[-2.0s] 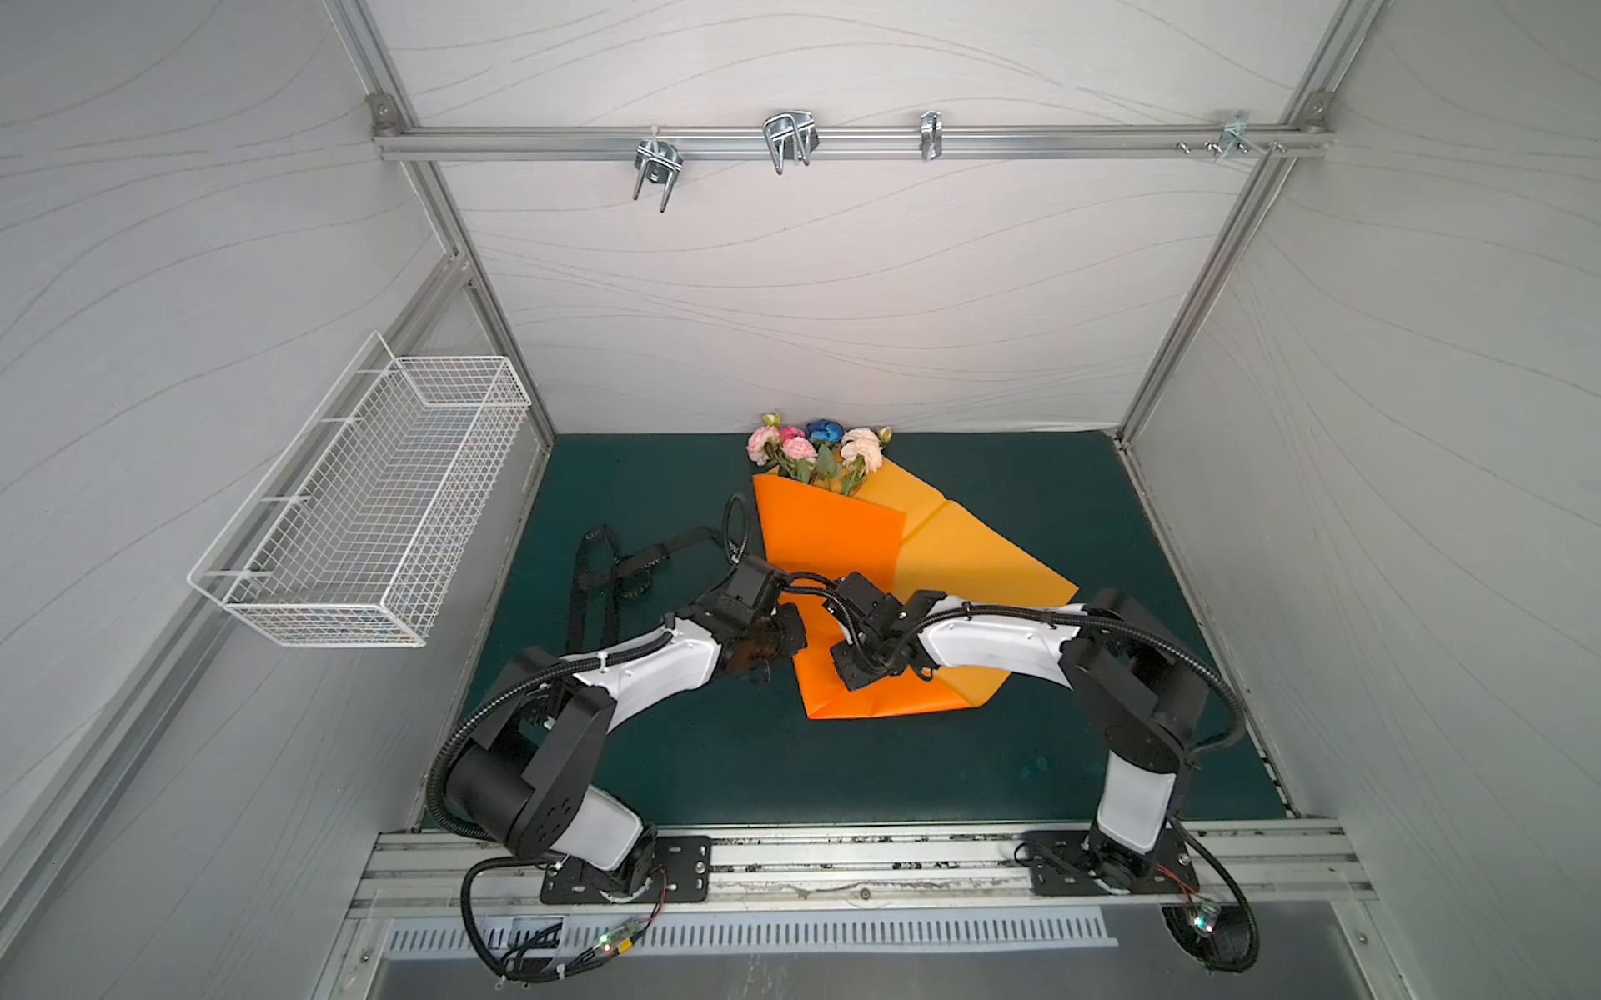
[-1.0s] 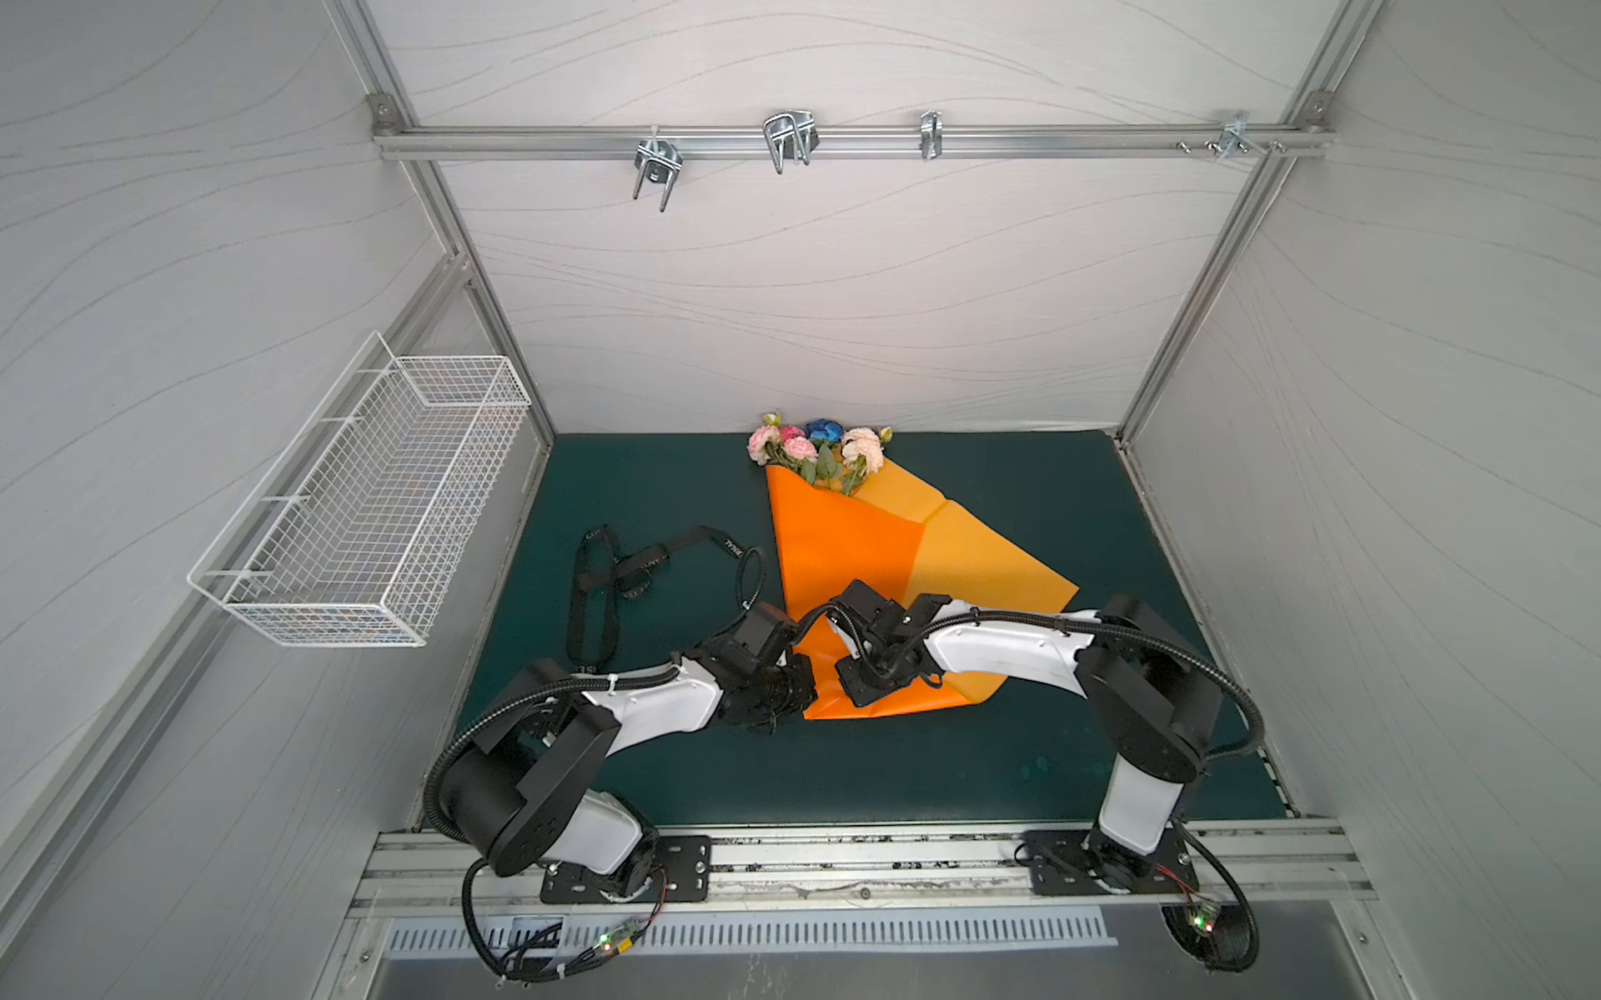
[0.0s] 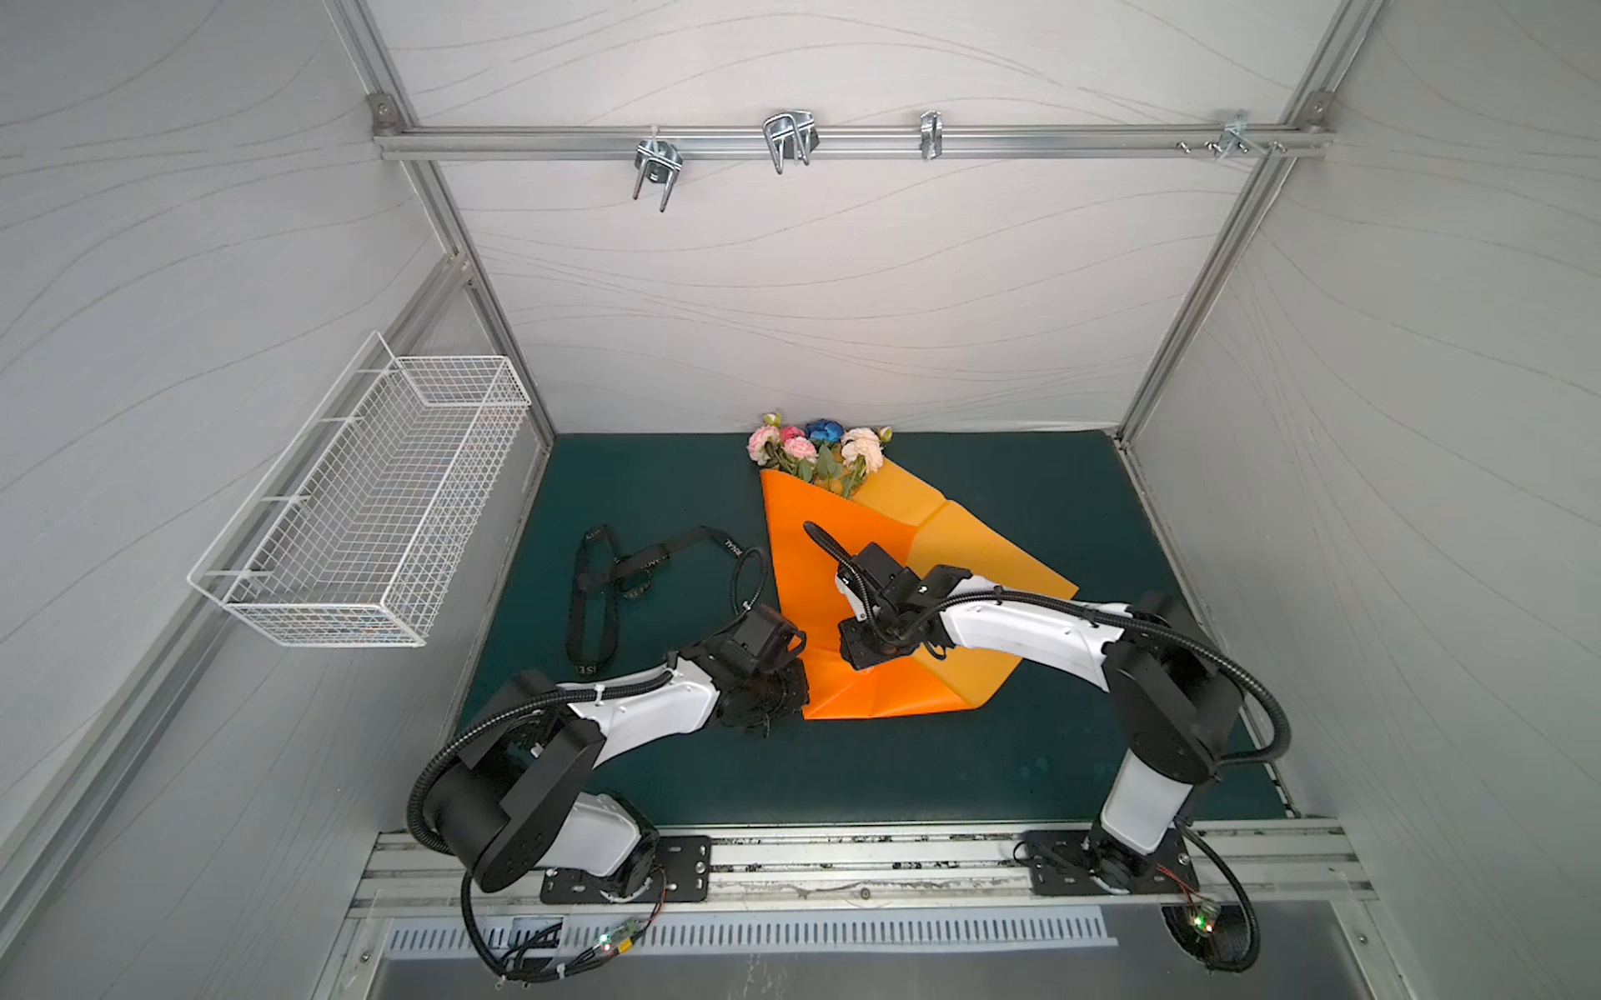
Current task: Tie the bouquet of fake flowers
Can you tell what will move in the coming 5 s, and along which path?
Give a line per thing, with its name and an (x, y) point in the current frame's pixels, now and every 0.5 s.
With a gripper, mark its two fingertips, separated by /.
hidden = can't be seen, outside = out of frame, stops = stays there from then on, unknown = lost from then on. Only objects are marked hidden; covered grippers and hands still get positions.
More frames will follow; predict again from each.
robot's left gripper: (803, 701)/(803, 700) (803, 687)/(803, 687) (803, 568)/(804, 568) (778, 564)/(778, 564) (768, 536)/(768, 536) (763, 515)/(763, 515) (802, 587)/(802, 587) (839, 651)/(839, 651) (839, 673)/(840, 673) stops
robot's right gripper: (842, 656)/(861, 650) (844, 668)/(862, 661) (842, 667)/(860, 659) (840, 665)/(858, 657) (837, 663)/(855, 656) (836, 661)/(855, 652) (835, 645)/(857, 635) (891, 661)/(925, 654) (916, 720)/(960, 738) (924, 657)/(960, 684) (956, 620)/(989, 639)

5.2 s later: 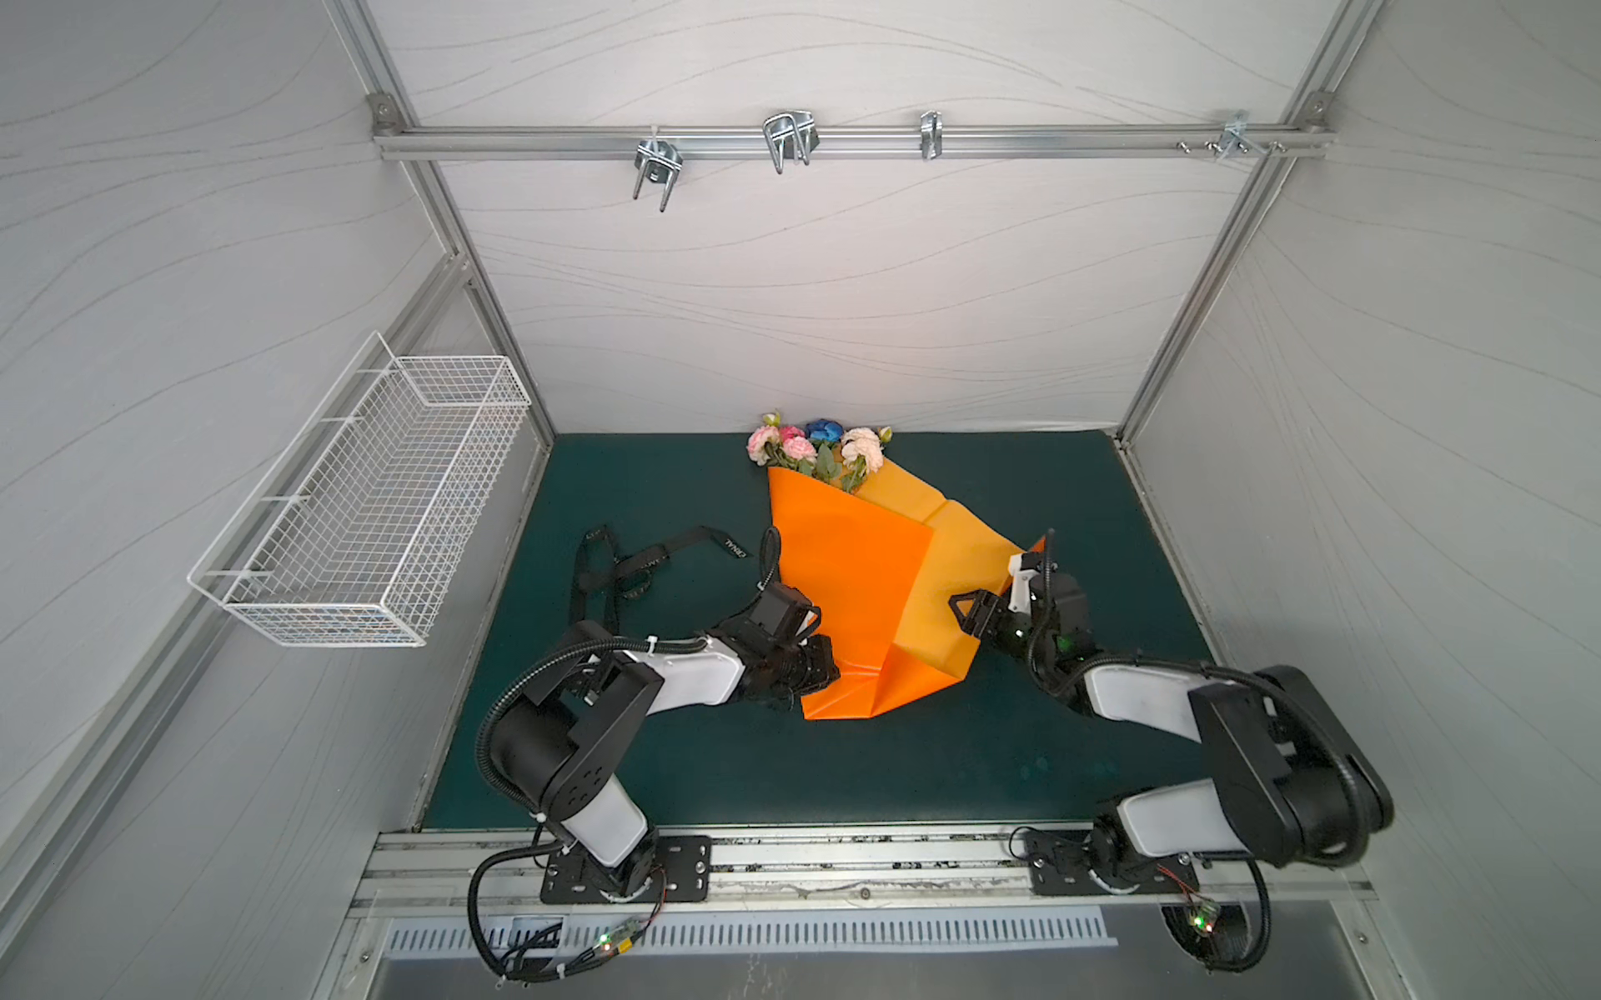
orange wrapping paper: (891, 587) (873, 590) (860, 584) (848, 578) (839, 572) stops
robot's left gripper: (838, 675)/(839, 675) (837, 674)/(847, 670) (840, 674)/(849, 671) (845, 674)/(854, 671) (814, 652)/(831, 644) (734, 613)/(763, 591) (749, 501)/(781, 479) (763, 496)/(786, 481) (778, 492)/(778, 491) (770, 499)/(770, 498) (769, 501)/(769, 501)
robot's right gripper: (952, 601)/(979, 615) (934, 582)/(943, 583) (897, 560)/(898, 560) (843, 551)/(844, 550) (823, 553)/(823, 553) (804, 558)/(804, 558) (796, 559)/(796, 559) (795, 556)/(796, 556) (788, 558)/(799, 554) (807, 586)/(824, 581) (826, 644)/(832, 643)

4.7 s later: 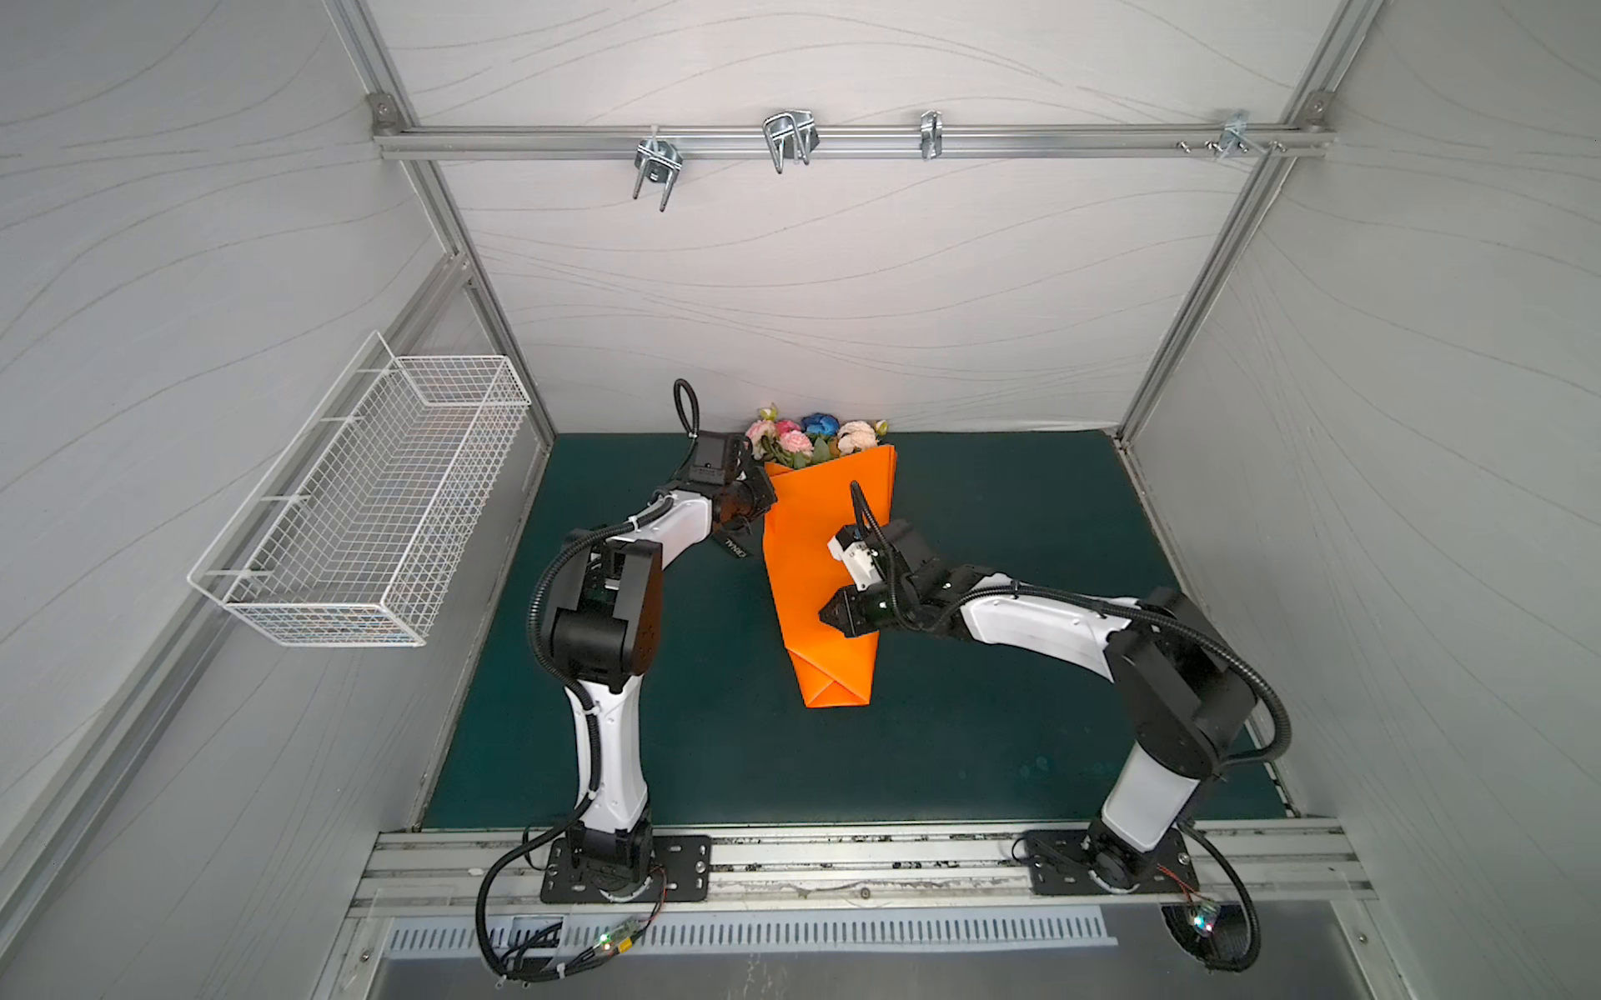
robot's left gripper: (770, 498)/(770, 497) (766, 505)/(766, 504) (773, 498)/(775, 496) (747, 508)/(778, 487) (753, 539)/(776, 522) (780, 526)/(781, 526) (786, 519)/(788, 518) (749, 532)/(772, 517) (792, 635)/(820, 625) (791, 637)/(812, 629) (815, 637)/(816, 637)
robot's right gripper: (819, 617)/(825, 616) (833, 658)/(839, 657) (848, 677)/(854, 676) (854, 672)/(860, 672) (854, 670)/(860, 669) (853, 669)/(860, 668) (854, 667)/(863, 666) (853, 668)/(862, 667) (851, 671)/(861, 670) (852, 671)/(861, 670) (858, 661)/(871, 660)

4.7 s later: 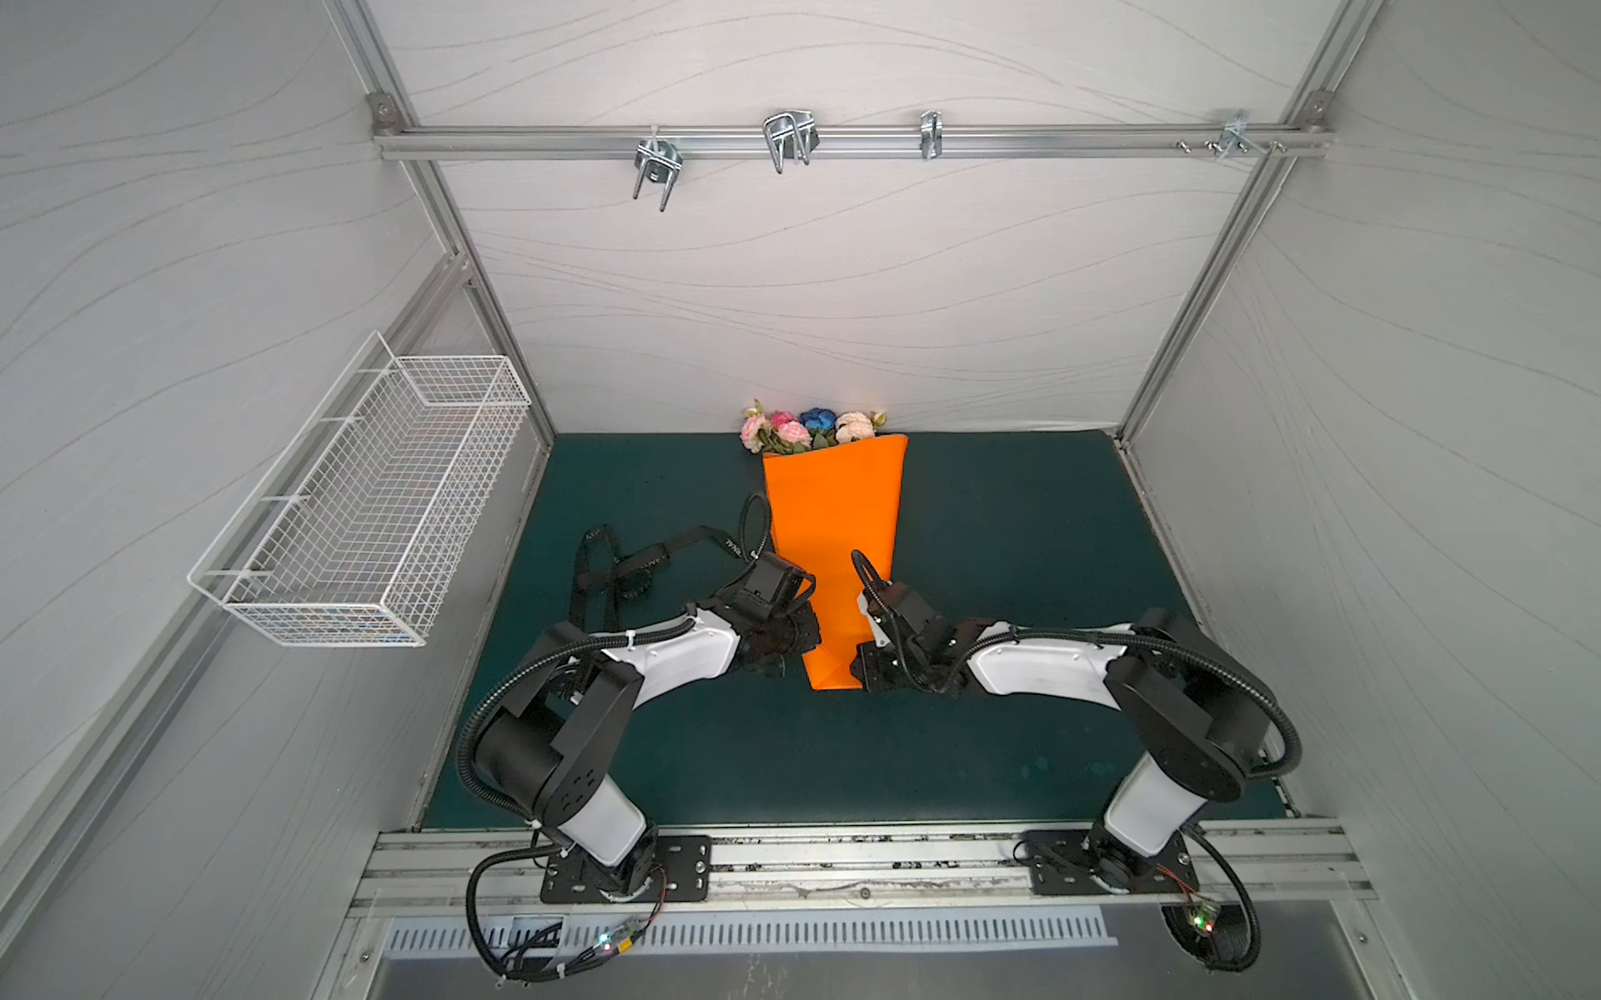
robot's left gripper: (805, 636)/(814, 633) (818, 638)/(819, 637) (822, 639)/(822, 639) (821, 638)/(821, 638) (825, 632)/(826, 632) (826, 630)/(826, 630) (827, 631)/(828, 631) (828, 630)/(829, 630) (828, 630)/(829, 630) (828, 630)/(828, 630) (771, 621)/(803, 603)
robot's right gripper: (852, 670)/(862, 669) (864, 616)/(877, 617) (865, 581)/(874, 585) (879, 541)/(886, 547) (886, 526)/(895, 532) (881, 502)/(893, 507) (896, 497)/(907, 503) (928, 457)/(939, 469) (924, 524)/(948, 541) (875, 617)/(900, 626) (873, 614)/(880, 617)

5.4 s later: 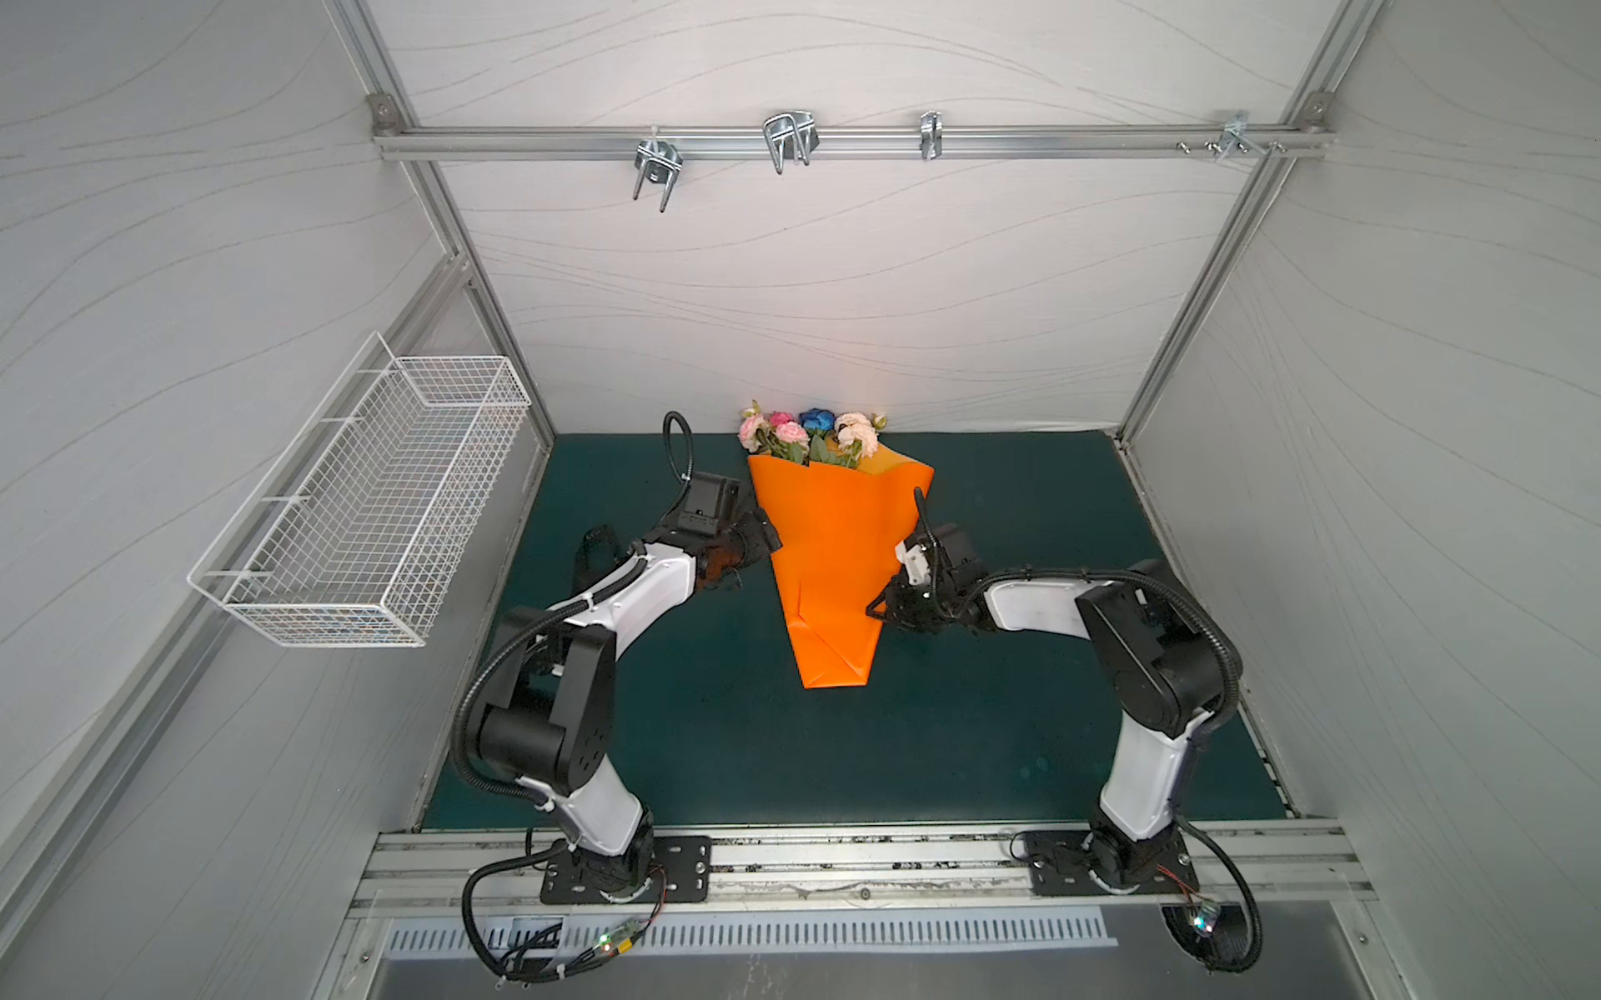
robot's left gripper: (734, 555)/(773, 533) (757, 560)/(802, 539) (774, 566)/(815, 549) (777, 567)/(813, 553) (773, 570)/(809, 554) (758, 554)/(795, 536) (784, 566)/(803, 556) (797, 558)/(808, 552) (799, 565)/(799, 565) (783, 564)/(784, 564) (779, 572)/(779, 572)
robot's right gripper: (866, 612)/(877, 616) (862, 614)/(875, 617) (857, 611)/(874, 615) (890, 591)/(916, 600) (888, 561)/(913, 569) (864, 550)/(890, 555) (858, 559)/(883, 564) (856, 561)/(880, 565) (878, 541)/(903, 548) (891, 541)/(916, 553) (867, 552)/(886, 562)

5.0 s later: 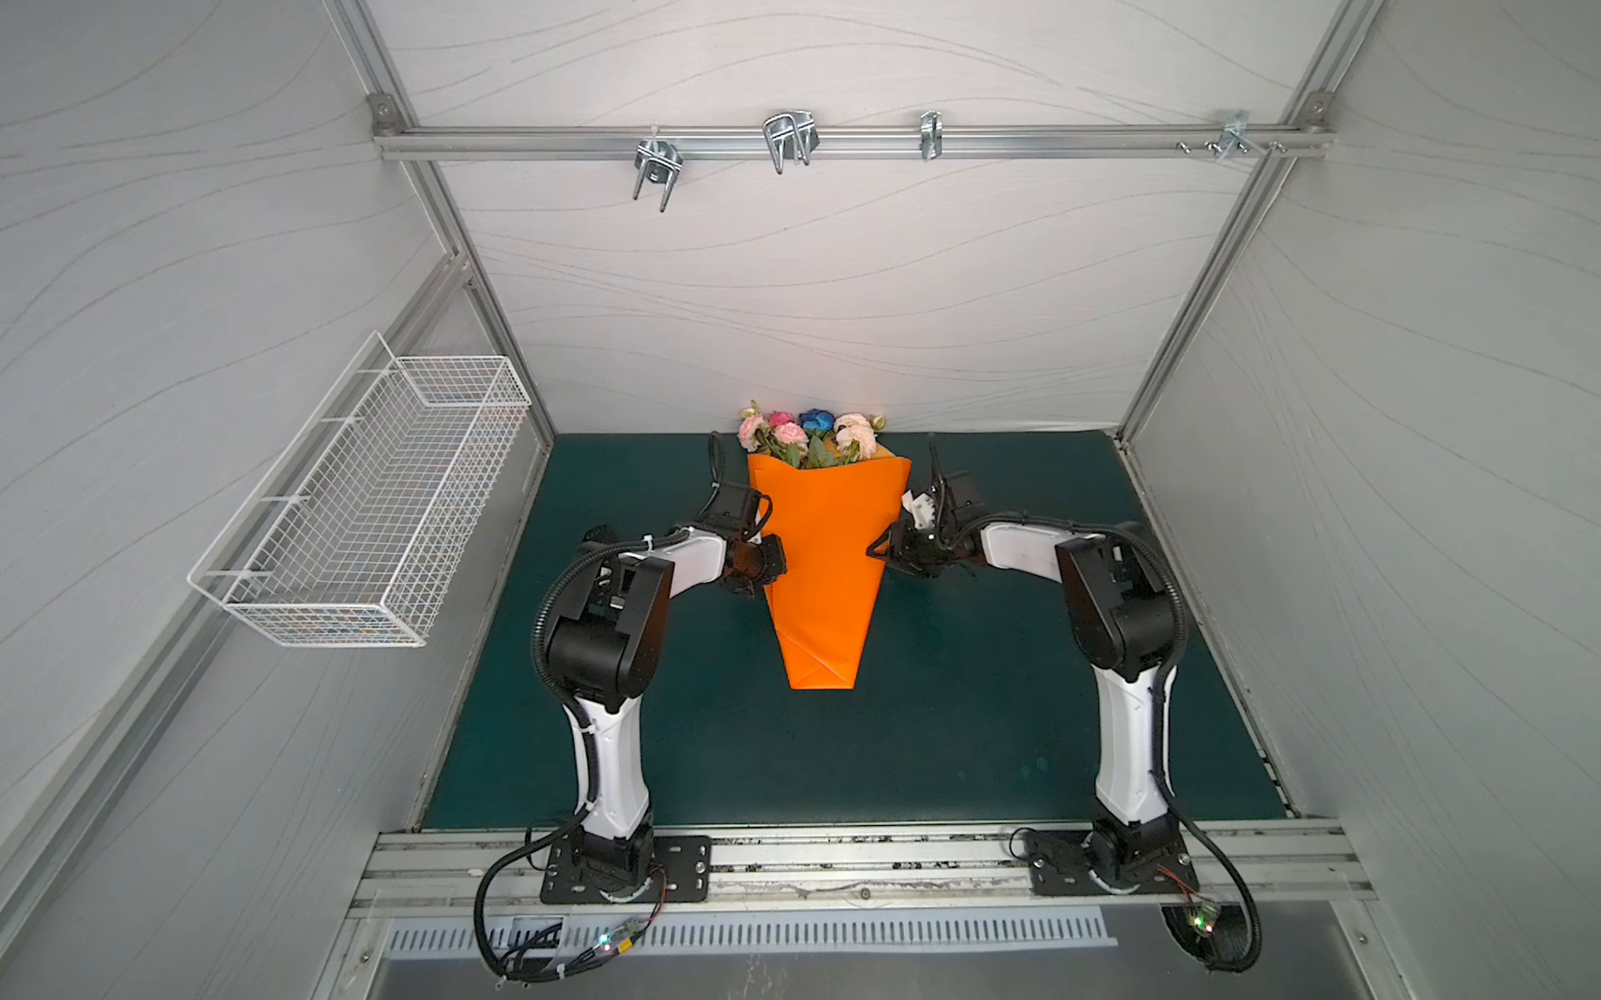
orange wrapping paper: (828, 557) (858, 561) (943, 579) (991, 593) (991, 595) (987, 594) stops
bunch of fake flowers: (813, 460) (841, 464) (923, 475) (968, 484) stops
robot's left gripper: (779, 572)/(779, 572) (793, 572)/(793, 572) (899, 593)/(900, 593) (941, 600)/(941, 600) (929, 607)/(937, 602) (917, 580)/(926, 576) (917, 533)/(921, 530) (902, 534)/(902, 534) (834, 516)/(864, 506) (712, 539)/(752, 530) (718, 535)/(748, 524)
robot's right gripper: (867, 552)/(884, 562) (885, 561)/(885, 561) (1000, 588)/(1000, 588) (1048, 579)/(1068, 600) (1008, 601)/(1031, 615) (955, 633)/(969, 641) (953, 632)/(966, 640) (942, 587)/(958, 595) (941, 557)/(958, 564) (949, 547)/(975, 556) (954, 547)/(983, 557)

